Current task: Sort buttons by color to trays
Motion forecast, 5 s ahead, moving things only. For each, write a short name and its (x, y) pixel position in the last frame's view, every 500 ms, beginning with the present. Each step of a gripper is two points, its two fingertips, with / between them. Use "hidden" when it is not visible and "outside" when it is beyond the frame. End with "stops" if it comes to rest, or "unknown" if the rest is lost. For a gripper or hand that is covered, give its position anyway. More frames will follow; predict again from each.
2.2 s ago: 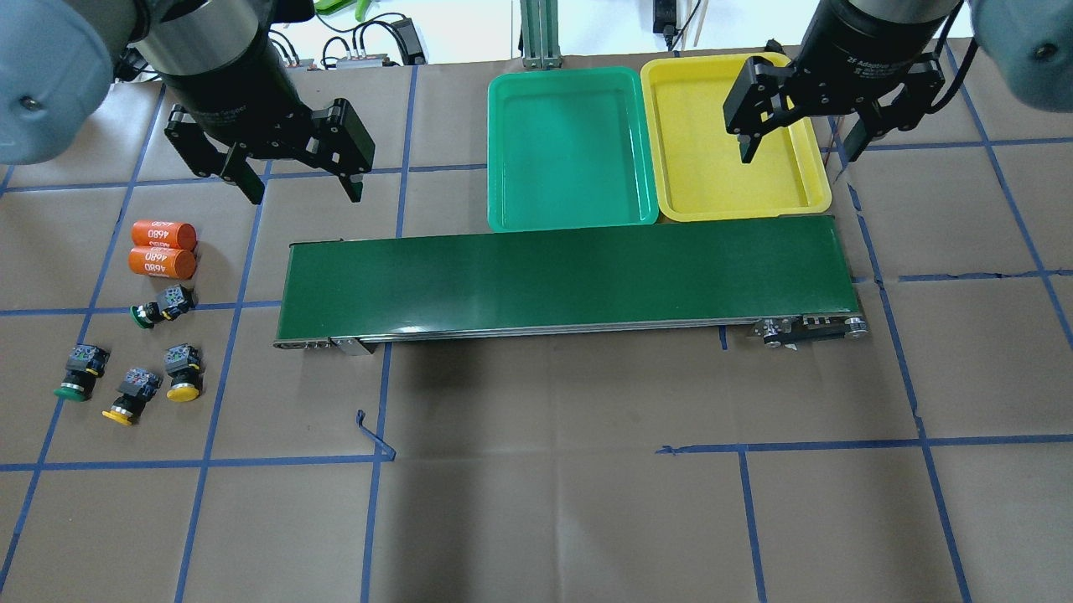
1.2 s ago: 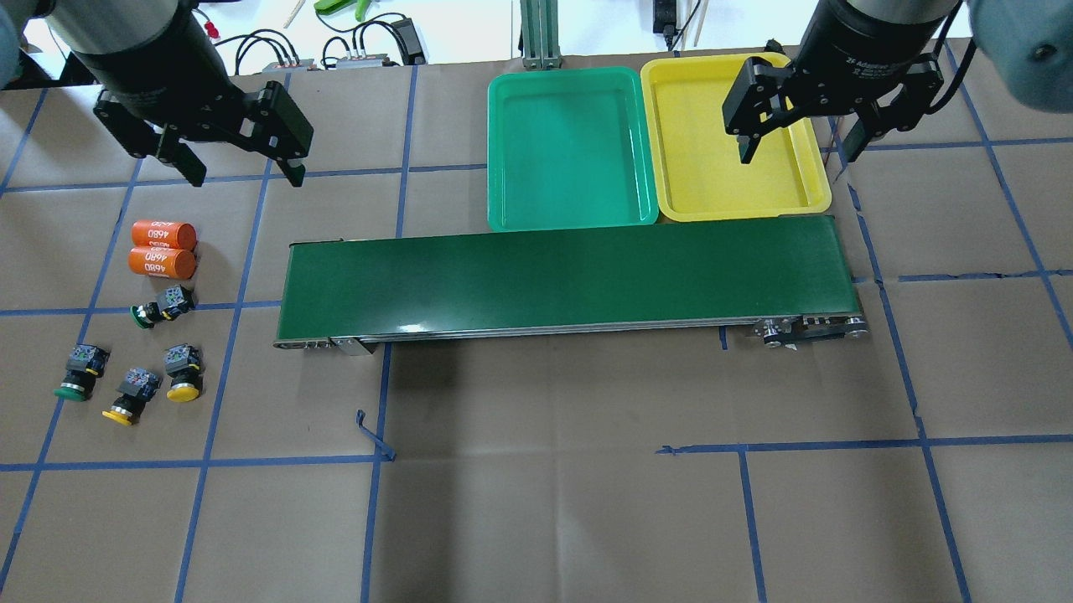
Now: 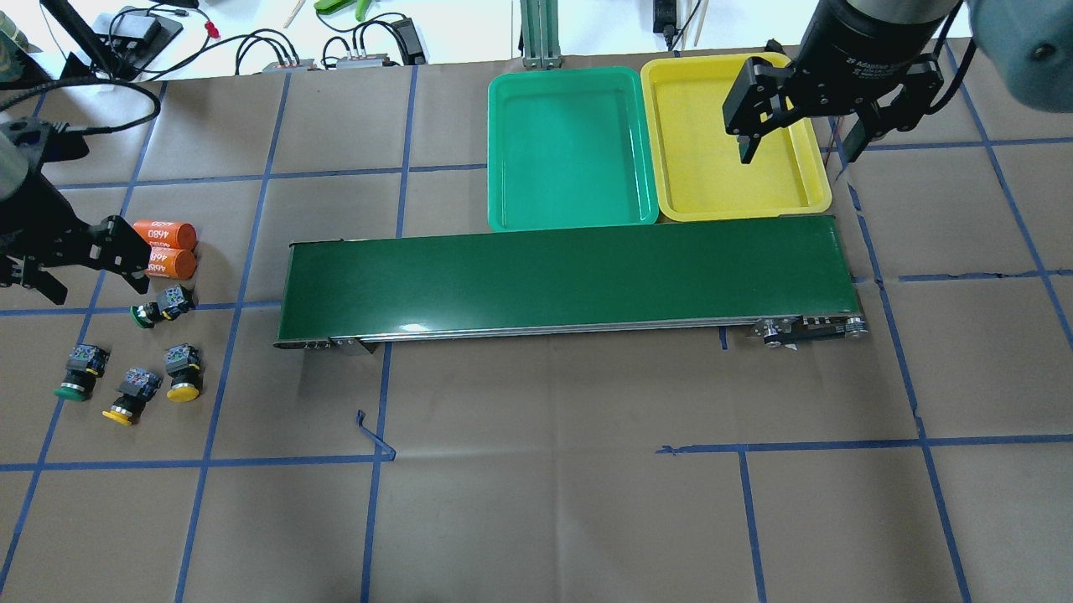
yellow push button: (184, 372) (184, 372) (184, 372) (184, 372) (187, 370) (204, 351) (238, 294) (282, 252) (346, 255) (375, 265) (399, 274)
robot's left gripper: (70, 302)/(145, 292) (117, 342)/(179, 333) (156, 354)/(212, 347) (153, 370)/(209, 363) (174, 381)/(211, 375) (181, 368)/(207, 365) (198, 289)/(224, 292) (275, 252)/(294, 264) (341, 255)/(346, 276) (382, 266)/(376, 288) (396, 265)/(385, 298)
robot's right gripper: (747, 156)/(841, 156) (746, 157)/(841, 157) (747, 157)/(841, 157) (747, 157)/(841, 157) (746, 158)/(841, 158) (745, 159)/(839, 158) (741, 168)/(831, 155) (715, 205)/(786, 167) (700, 266)/(723, 201) (681, 298)/(679, 228) (673, 298)/(669, 229)

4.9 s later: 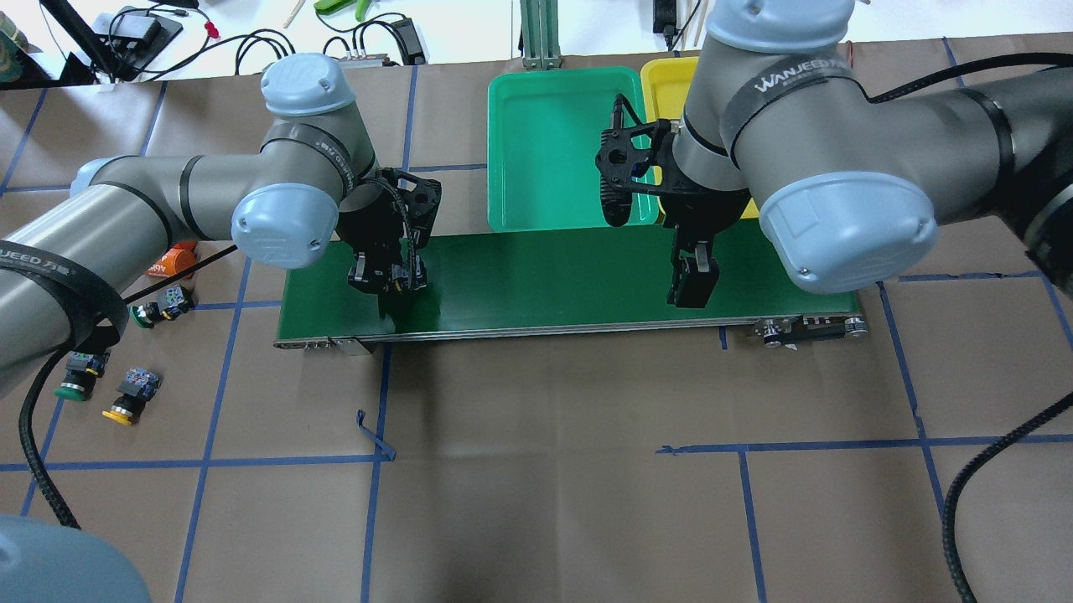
yellow push button: (391, 273) (429, 276) (466, 278) (502, 279) (531, 278) (565, 275) (610, 262) (649, 248) (714, 199) (736, 171) (749, 154)
yellow push button: (132, 395) (132, 395) (132, 395) (132, 395) (132, 395) (129, 386) (143, 344) (233, 274) (329, 280) (364, 287) (390, 291)
robot's left gripper: (396, 269)/(387, 296) (350, 243)/(343, 288) (206, 247)/(220, 291) (118, 303)/(149, 333) (116, 363)/(155, 380) (129, 385)/(149, 392) (129, 329)/(147, 340) (237, 262)/(245, 282) (346, 271)/(346, 295) (366, 273)/(365, 298) (347, 237)/(347, 291)
robot's right gripper: (673, 298)/(670, 229) (670, 300)/(664, 232) (659, 287)/(650, 219) (597, 277)/(589, 212) (568, 292)/(564, 233) (584, 292)/(576, 239) (619, 275)/(612, 235) (659, 257)/(654, 234) (720, 210)/(714, 185) (752, 163)/(745, 139) (757, 162)/(750, 141)

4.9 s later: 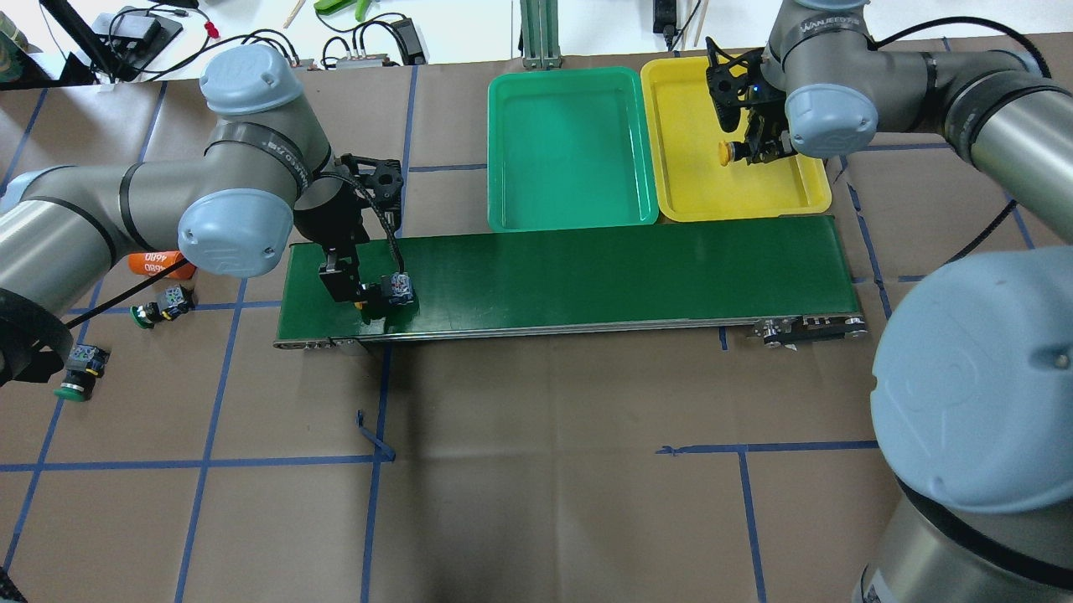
yellow push button: (749, 151) (746, 164) (741, 177) (741, 178) hidden hidden hidden hidden hidden hidden (741, 178)
yellow push button: (386, 291) (405, 290) (453, 288) (488, 286) (517, 285) (550, 284) (593, 283) (629, 278) (668, 259) (716, 211) (747, 137)
green push button: (80, 372) (80, 372) (80, 372) (80, 372) (80, 372) (77, 363) (95, 321) (208, 264) (333, 256) (376, 274) (401, 287)
robot's left gripper: (358, 245)/(357, 296) (240, 226)/(255, 278) (95, 261)/(129, 302) (53, 314)/(97, 335) (51, 349)/(97, 363) (69, 368)/(91, 375) (79, 314)/(97, 325) (220, 254)/(229, 275) (346, 247)/(349, 271) (377, 272)/(377, 296) (369, 261)/(372, 294)
robot's right gripper: (759, 158)/(752, 136) (759, 171)/(747, 135) (745, 160)/(733, 103) (670, 204)/(663, 140) (608, 239)/(606, 178) (564, 269)/(562, 213) (596, 291)/(590, 237) (630, 298)/(625, 250) (665, 274)/(661, 250) (718, 220)/(713, 194) (746, 141)/(740, 117)

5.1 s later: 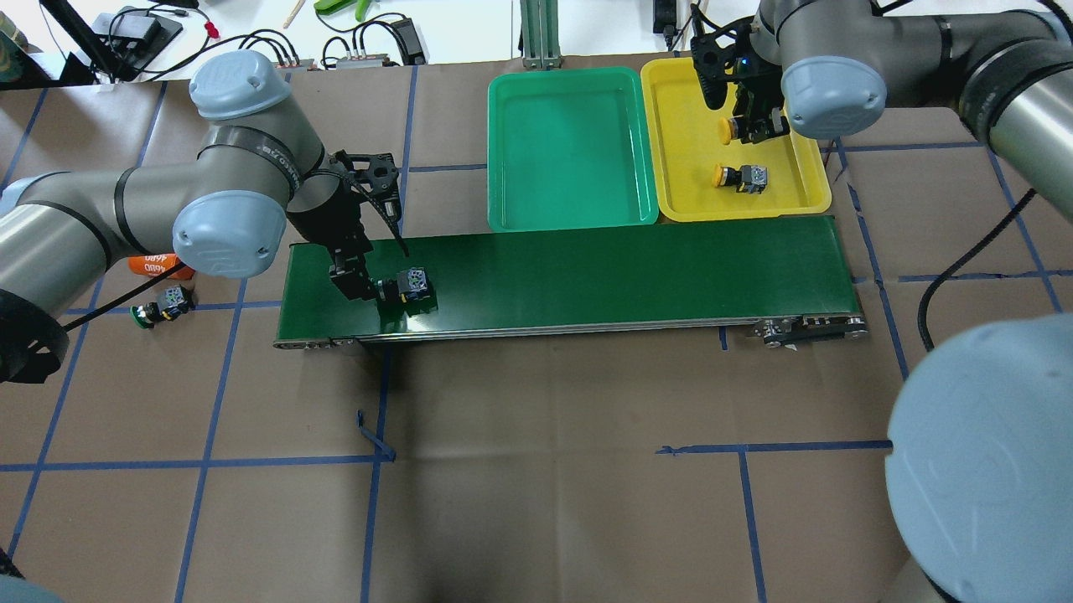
yellow push button: (751, 127) (754, 130) (743, 147) (743, 147) hidden hidden (743, 147) (743, 147) (743, 147) hidden (743, 147)
green push button: (404, 288) (436, 286) (472, 283) (500, 281) (541, 280) (575, 278) (608, 280) (635, 279) (661, 267) (692, 236) (653, 176)
green push button: (163, 307) (163, 307) (163, 307) (163, 307) (163, 307) (163, 307) (163, 307) (163, 306) (170, 298) (203, 270) (288, 276)
robot's left gripper: (363, 255)/(368, 292) (275, 218)/(293, 267) (186, 234)/(212, 276) (146, 249)/(175, 288) (131, 276)/(165, 313) (128, 296)/(163, 329) (144, 304)/(176, 334) (153, 306)/(175, 326) (161, 286)/(176, 301) (245, 259)/(253, 279) (327, 271)/(329, 294)
robot's right gripper: (748, 137)/(741, 113) (751, 141)/(746, 119) (748, 143)/(741, 100) (705, 156)/(702, 103) (618, 230)/(619, 173) (601, 278)/(600, 221) (617, 292)/(609, 235) (644, 291)/(637, 241) (675, 277)/(671, 252) (697, 213)/(693, 186) (661, 158)/(659, 132)

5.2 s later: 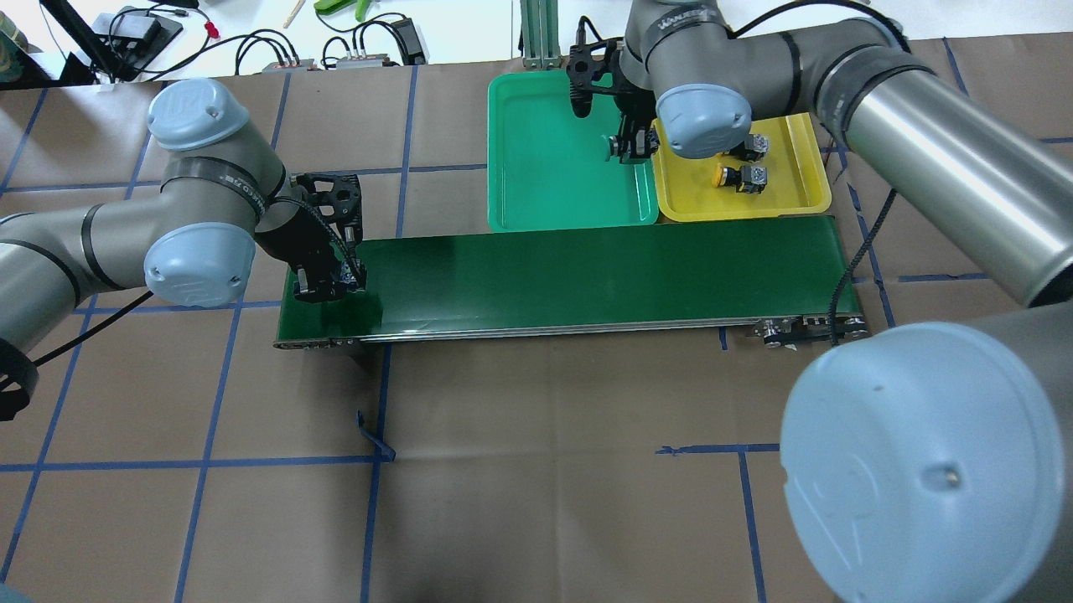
green push button: (630, 146) (573, 170) (565, 189) (565, 189) (565, 189) hidden hidden hidden (565, 189) stops
green push button: (330, 281) (363, 283) (385, 281) (425, 280) (464, 279) (499, 277) (534, 275) (556, 274) (594, 272) (635, 248) (668, 206)
orange cylinder: hidden hidden (163, 263) (163, 263) (162, 264) (160, 269) (158, 274) (156, 278) (154, 282) (177, 275) (220, 261)
robot's left gripper: (334, 273)/(335, 296) (318, 249)/(320, 295) (229, 227)/(243, 277) (171, 208)/(181, 256) (150, 220)/(149, 267) (157, 234)/(151, 280) (166, 246)/(160, 292) (165, 258)/(159, 303) (156, 264)/(151, 307) (157, 273)/(155, 297) (191, 252)/(189, 277)
robot's right gripper: (624, 158)/(623, 133) (567, 176)/(570, 147) (573, 163)/(578, 109) (615, 193)/(617, 136) (625, 235)/(627, 178) (579, 268)/(584, 210) (556, 294)/(559, 236) (575, 315)/(570, 258) (605, 306)/(600, 253) (640, 283)/(637, 257) (687, 246)/(684, 220)

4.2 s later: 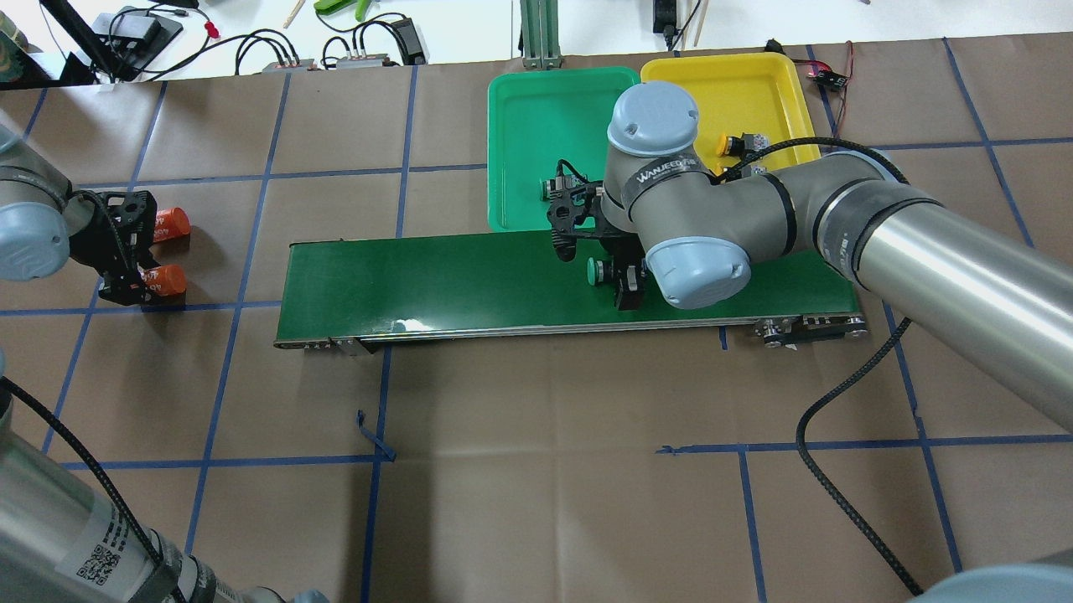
green push button: (617, 271) (650, 230) (682, 188) (667, 143) (607, 125) (580, 152) stops
orange cylinder: (153, 283) (196, 269) (239, 255) (301, 265) (342, 284) (374, 288) (408, 283) (444, 282) (476, 280) (512, 279) (550, 276)
robot's left gripper: (157, 271)/(154, 303) (162, 267)/(160, 291) (231, 244)/(229, 270) (314, 265)/(314, 292) (326, 264)/(327, 301) (258, 222)/(269, 272) (167, 191)/(191, 233) (134, 155)/(160, 193) (124, 185)/(147, 220) (137, 211)/(153, 243) (147, 219)/(155, 238)
robot's right gripper: (620, 300)/(616, 254) (658, 274)/(655, 248) (699, 208)/(695, 181) (670, 143)/(667, 117) (607, 136)/(606, 113) (580, 144)/(580, 110) (615, 143)/(614, 90) (666, 182)/(662, 123) (684, 219)/(679, 155) (693, 259)/(683, 195) (693, 251)/(685, 184)

